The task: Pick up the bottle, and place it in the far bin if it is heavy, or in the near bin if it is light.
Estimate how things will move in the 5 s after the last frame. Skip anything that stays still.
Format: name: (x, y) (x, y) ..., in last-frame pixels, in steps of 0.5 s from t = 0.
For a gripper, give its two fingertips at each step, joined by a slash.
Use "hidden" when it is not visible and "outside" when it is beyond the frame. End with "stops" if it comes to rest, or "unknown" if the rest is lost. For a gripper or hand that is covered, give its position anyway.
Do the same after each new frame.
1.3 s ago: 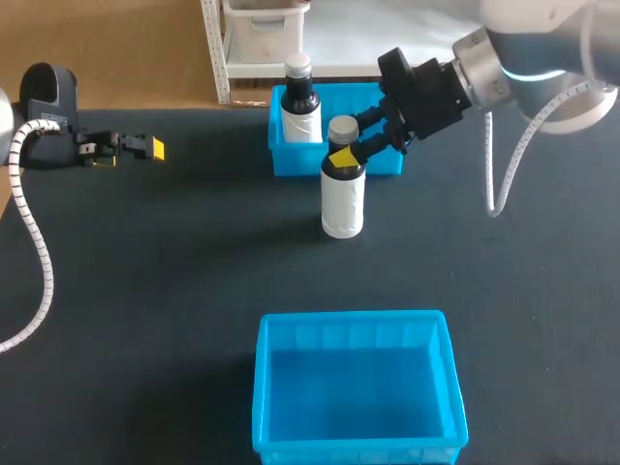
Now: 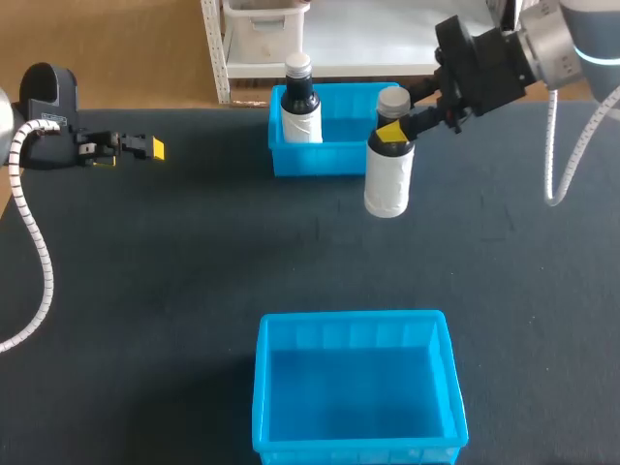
dark bottle with white label: (389, 156) (410, 139) (430, 122) (439, 103) (428, 83) (408, 72) (395, 70) (384, 70) (375, 77) (372, 86) (370, 93)
robot's right gripper: (379, 135)/(379, 116) (408, 121)/(409, 102) (425, 103)/(427, 85) (431, 80)/(432, 62) (421, 56)/(423, 39) (400, 45)/(401, 28) (385, 46)/(385, 30) (374, 47)/(373, 32) (366, 54)/(364, 38) (362, 65)/(360, 49) (361, 71)/(359, 55)

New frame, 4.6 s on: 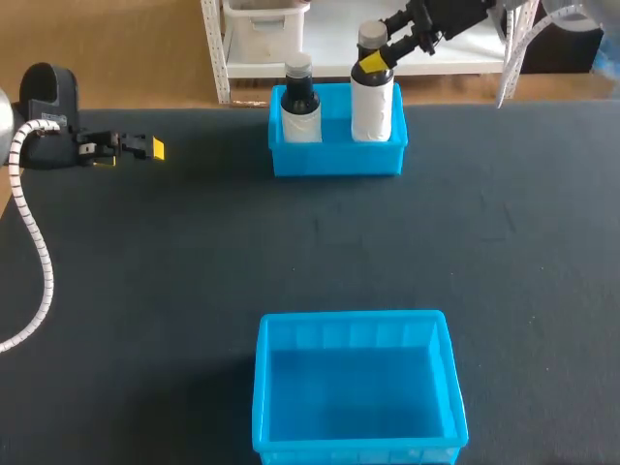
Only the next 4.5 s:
dark bottle with white label: (371, 88) (370, 94) (370, 99) (368, 103) (365, 106) (365, 108) stops
robot's right gripper: (362, 66)/(359, 50) (361, 72)/(359, 57) (361, 78)/(359, 62) (360, 82)/(358, 66) (356, 86)/(354, 71) (355, 89)/(354, 73) (356, 91)/(356, 76) (356, 91)/(355, 77) (357, 92)/(357, 78) (356, 98)/(355, 71)

